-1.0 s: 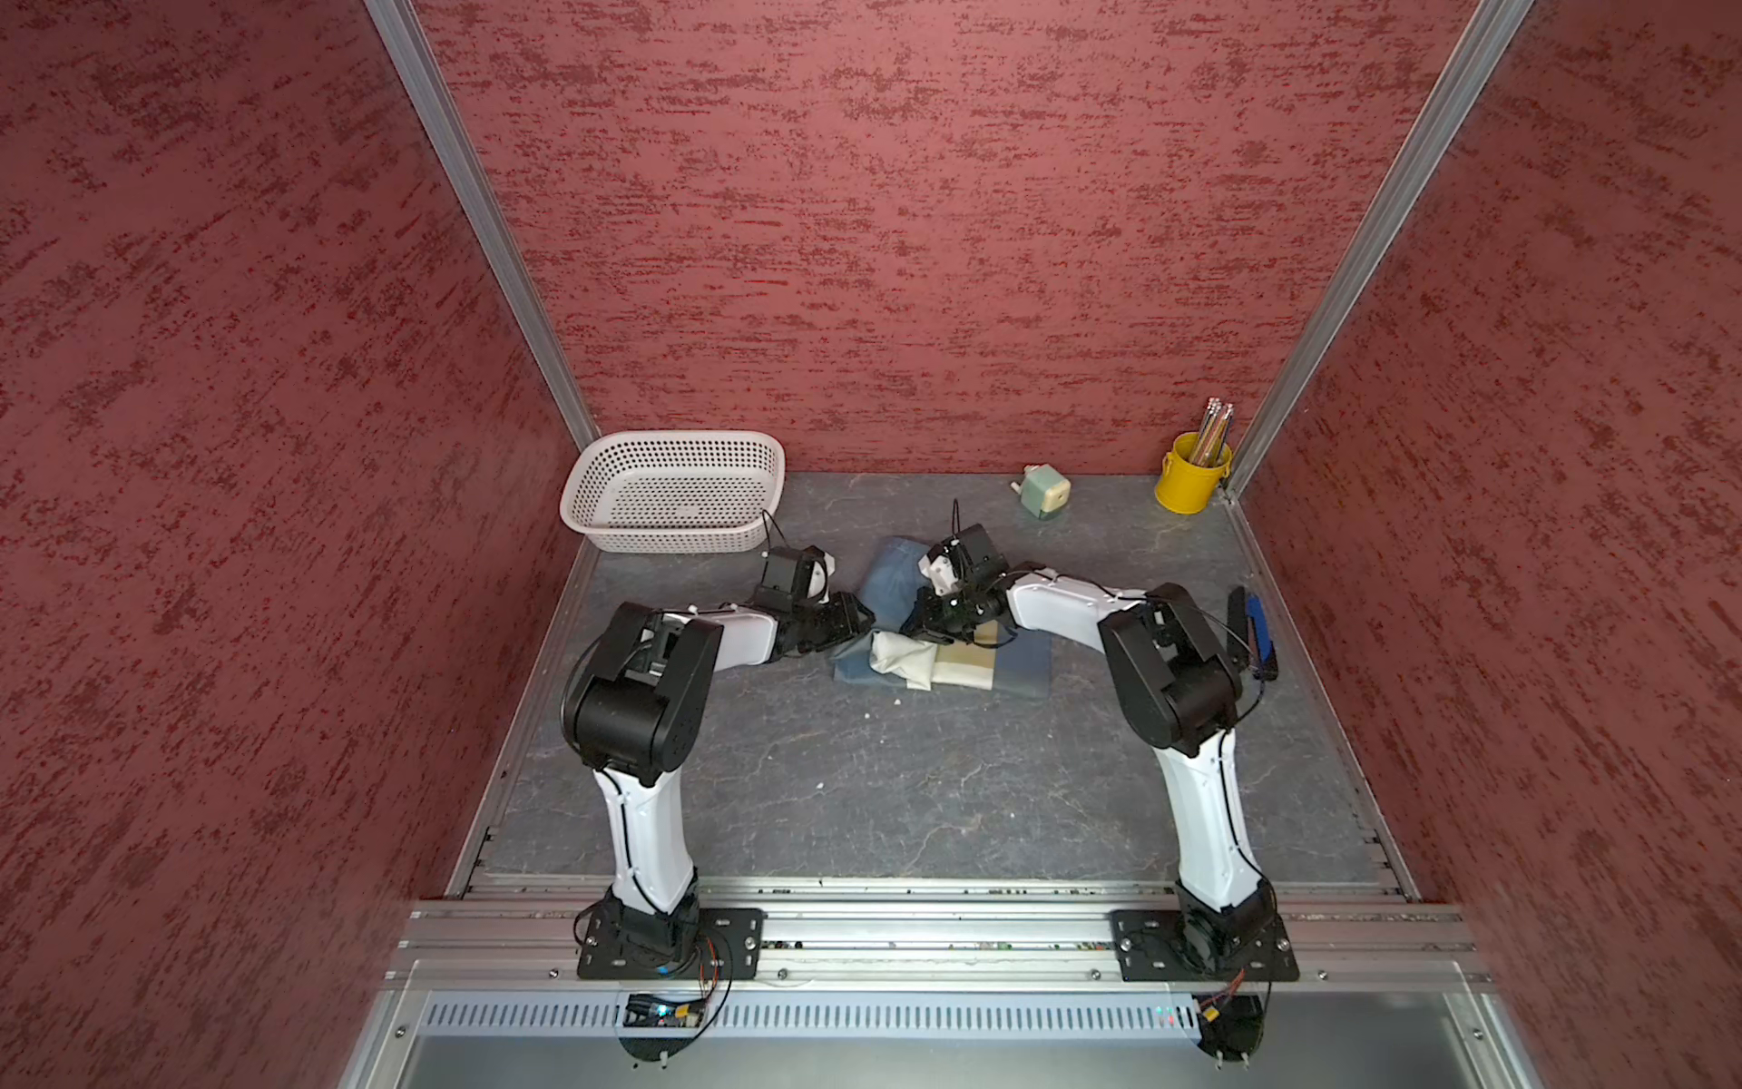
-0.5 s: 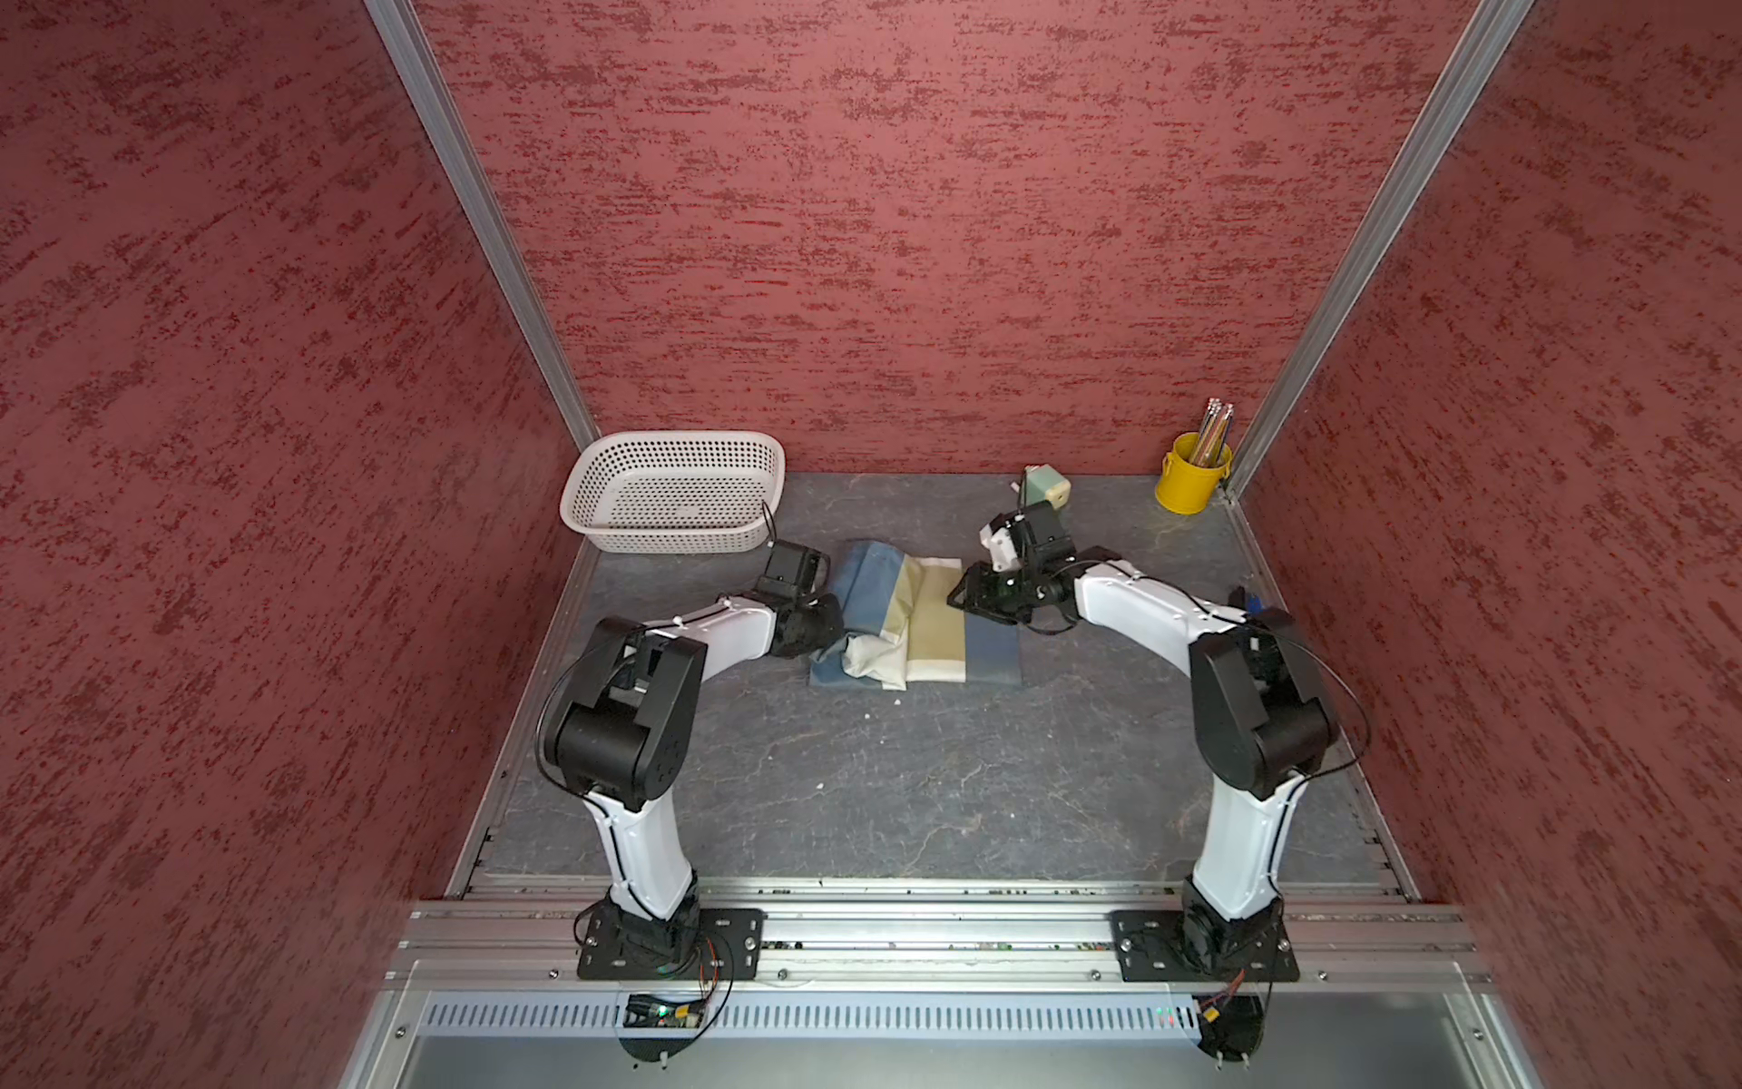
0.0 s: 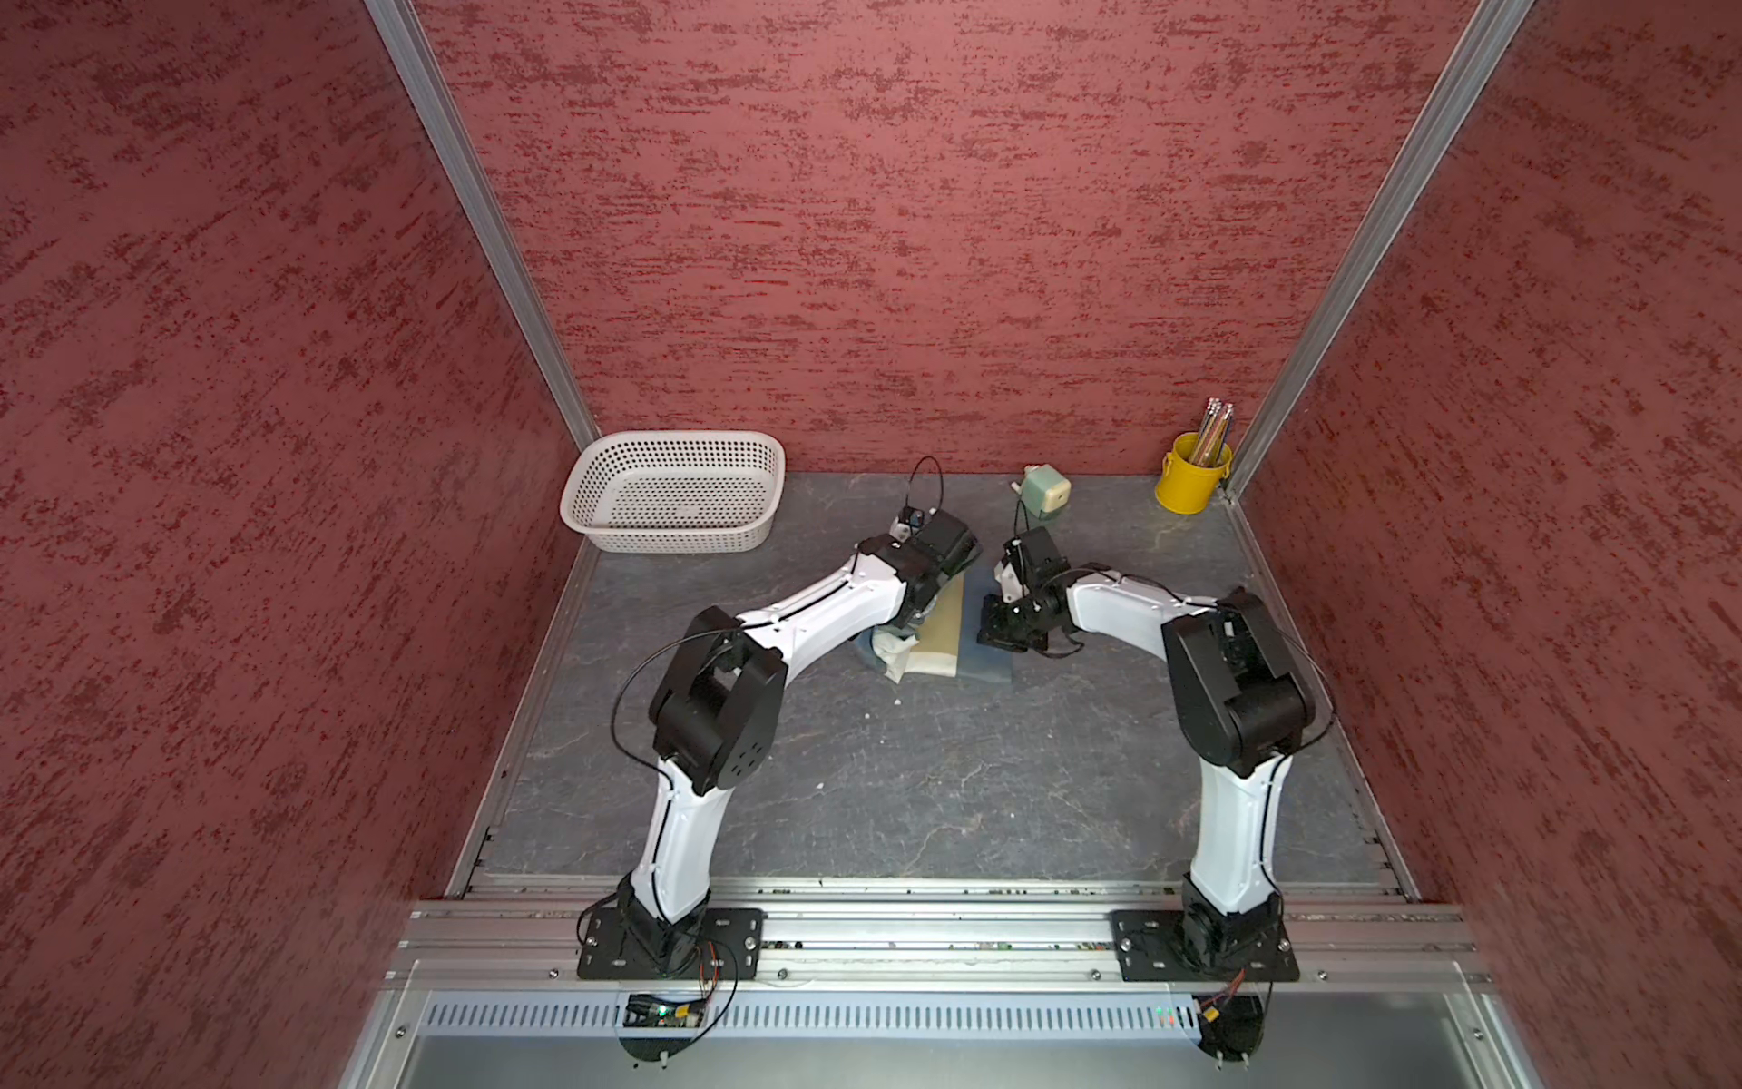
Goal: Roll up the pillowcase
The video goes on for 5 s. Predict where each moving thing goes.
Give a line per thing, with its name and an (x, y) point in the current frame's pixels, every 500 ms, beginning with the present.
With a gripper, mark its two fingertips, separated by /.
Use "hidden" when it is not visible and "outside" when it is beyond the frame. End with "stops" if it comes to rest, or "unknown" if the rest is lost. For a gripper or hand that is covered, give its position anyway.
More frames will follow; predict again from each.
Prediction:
blue and beige pillowcase: (942, 623) (958, 615) (969, 615) (979, 615) (982, 615) (980, 615) (981, 615) (987, 615) (988, 620) (969, 607) (983, 602)
robot's left gripper: (876, 590)/(877, 590) (941, 599)/(944, 601) (935, 610)/(936, 610) (960, 612)/(962, 612) (972, 628)/(973, 628) (956, 621)/(985, 631) (865, 577)/(907, 572) (898, 621)/(938, 615) (920, 624)/(953, 619) (920, 620)/(921, 620) (968, 580)/(970, 581)
robot's right gripper: (978, 639)/(985, 641) (970, 631)/(988, 638) (1025, 601)/(1049, 610) (992, 598)/(1005, 609) (985, 591)/(998, 605) (989, 607)/(990, 609) (985, 592)/(986, 593) (995, 589)/(996, 589) (1002, 616)/(1012, 620) (1036, 621)/(1051, 628) (999, 640)/(1003, 642)

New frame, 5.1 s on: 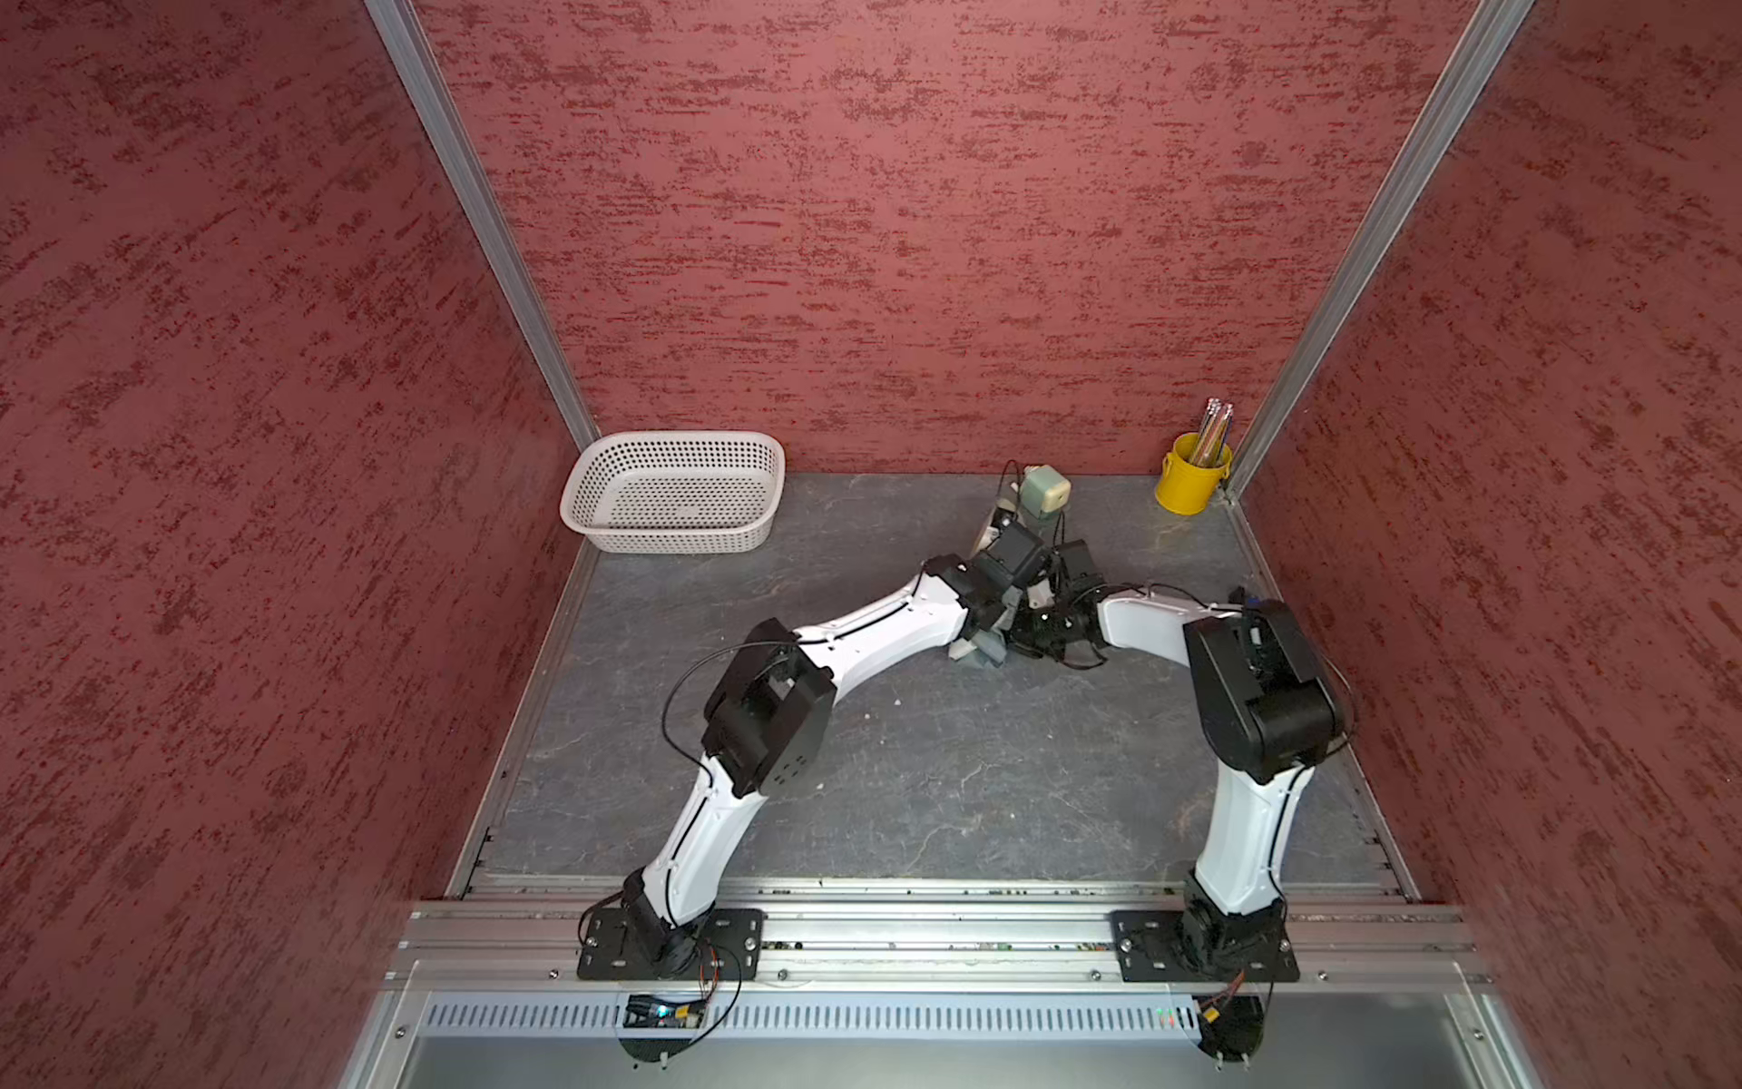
blue and beige pillowcase: (985, 602) (963, 600) (954, 604) (951, 605) (962, 610) (956, 589) (879, 512) (720, 426) (654, 481) (662, 498) (659, 504)
robot's left gripper: (976, 585)/(978, 586) (925, 606)/(950, 623) (902, 565)/(952, 572) (883, 599)/(923, 587) (937, 606)/(963, 600) (944, 615)/(945, 614) (895, 512)/(895, 511) (684, 417)/(685, 416) (652, 475)/(661, 443) (629, 464)/(638, 404) (678, 642)/(745, 625)
robot's right gripper: (994, 640)/(997, 641) (1001, 637)/(1024, 648) (1035, 609)/(1063, 625) (1024, 607)/(1051, 623) (1023, 606)/(1051, 623) (1025, 603)/(1052, 620) (1026, 593)/(1052, 611) (1028, 589)/(1054, 608) (1035, 571)/(1064, 590) (1052, 541)/(1093, 563) (1125, 614)/(1195, 619)

